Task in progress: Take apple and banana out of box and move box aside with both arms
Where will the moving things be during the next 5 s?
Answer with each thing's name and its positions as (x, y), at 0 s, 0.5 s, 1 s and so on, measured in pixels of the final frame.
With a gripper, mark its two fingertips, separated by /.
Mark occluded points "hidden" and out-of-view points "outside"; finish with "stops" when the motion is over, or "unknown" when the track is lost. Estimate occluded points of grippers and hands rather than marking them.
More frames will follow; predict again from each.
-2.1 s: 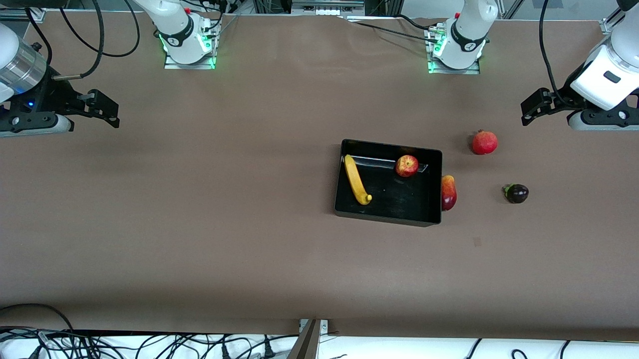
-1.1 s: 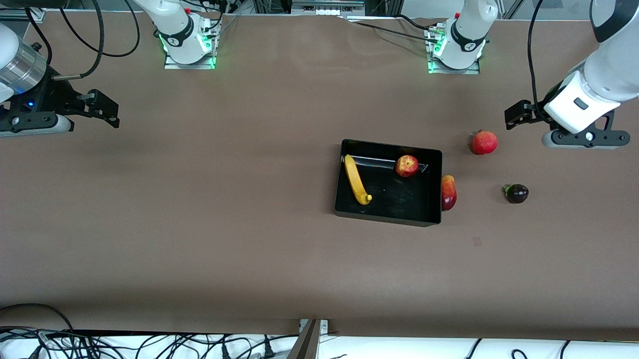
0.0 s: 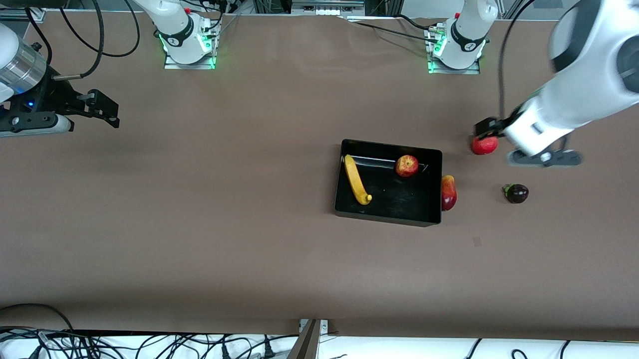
red-yellow apple: (406, 166) (406, 166) (406, 166) (405, 167) (429, 170) (478, 173) (476, 171) (472, 167) stops
robot's left gripper: (481, 137)/(518, 137) (420, 168)/(450, 166) (399, 172)/(425, 172) (389, 167)/(409, 166) (414, 167)/(433, 165) (479, 170)/(499, 173) (464, 168)/(481, 172) (461, 170)/(487, 177) (411, 166)/(442, 172) (352, 177)/(377, 183) (351, 179)/(367, 183)

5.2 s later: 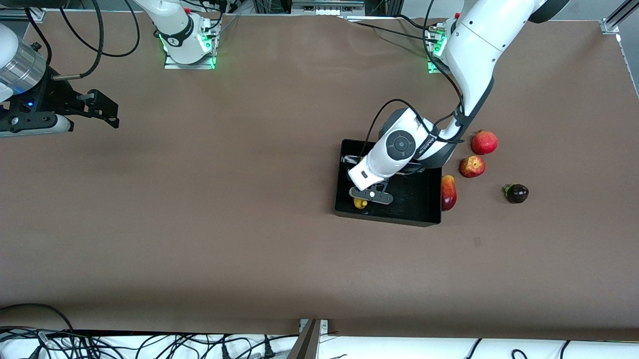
yellow banana: (358, 183) (386, 185) (429, 201) (472, 218) (492, 225) (499, 227) (505, 228) stops
black plastic box: (388, 182) (388, 182) (388, 182) (388, 182) (388, 182) (388, 182) (388, 182) (382, 183) (355, 206) (282, 212) (214, 210)
robot's left gripper: (354, 181)/(366, 184) (379, 181)/(392, 183) (468, 186)/(482, 186) (485, 215)/(497, 217) (494, 218)/(522, 223) (512, 196)/(549, 202) (534, 138)/(575, 143) (533, 129)/(573, 131) (531, 125)/(570, 126) (528, 121)/(566, 123) (527, 113)/(565, 115)
robot's right gripper: (74, 128)/(116, 125) (74, 128)/(116, 125) (84, 128)/(125, 124) (117, 132)/(156, 125) (205, 158)/(238, 152) (295, 163)/(323, 165) (323, 160)/(349, 163) (329, 168)/(338, 169) (309, 185)/(310, 185) (230, 204)/(231, 204) (154, 204)/(155, 204)

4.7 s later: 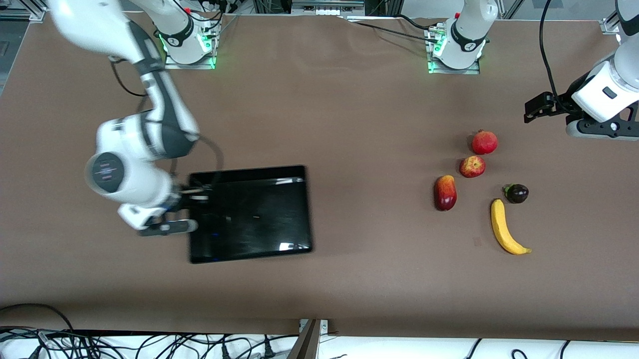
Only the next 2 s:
black plastic box: (250, 213) (197, 208) (195, 200) stops
robot's left gripper: (526, 119)/(564, 121) (527, 115)/(566, 117) (524, 120)/(562, 122) (506, 116)/(545, 120) (500, 120)/(538, 125)
robot's right gripper: (194, 207)/(195, 207) (149, 201)/(150, 201) (152, 190)/(153, 190) (129, 193)/(148, 191) (83, 177)/(117, 171)

